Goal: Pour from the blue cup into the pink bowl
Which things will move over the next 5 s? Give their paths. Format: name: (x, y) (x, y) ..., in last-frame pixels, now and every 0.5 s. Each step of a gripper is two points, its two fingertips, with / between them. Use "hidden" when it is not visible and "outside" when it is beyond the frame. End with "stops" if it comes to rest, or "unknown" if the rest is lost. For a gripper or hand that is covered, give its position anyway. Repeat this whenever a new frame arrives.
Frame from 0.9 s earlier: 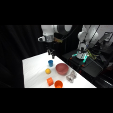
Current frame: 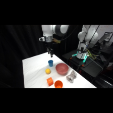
blue cup: (51, 63) (51, 63) (51, 63) (51, 63) (51, 63) (51, 63) (51, 63) (51, 60) (52, 57) (59, 60) (64, 61)
gripper: (49, 54)/(52, 57) (49, 57)/(51, 60) (50, 60)/(52, 63) (51, 61)/(53, 65) (51, 63)/(53, 66) (51, 64)/(52, 66) (51, 65)/(51, 65) (51, 61)/(51, 61) (52, 57)/(52, 57) (60, 59)/(60, 59) (66, 62)/(66, 62)

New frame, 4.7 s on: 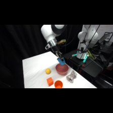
blue cup: (61, 61) (65, 61) (69, 62) (68, 62) (62, 62) (56, 59) (49, 58) (47, 59) (49, 61) (50, 62) (50, 62)
gripper: (62, 61)/(63, 61) (67, 62)/(68, 62) (70, 60)/(70, 60) (69, 61)/(69, 60) (63, 61)/(63, 61) (57, 59)/(57, 59) (49, 58)/(49, 58) (47, 60)/(47, 60) (49, 62)/(49, 63) (49, 63)/(49, 63) (49, 62)/(49, 64)

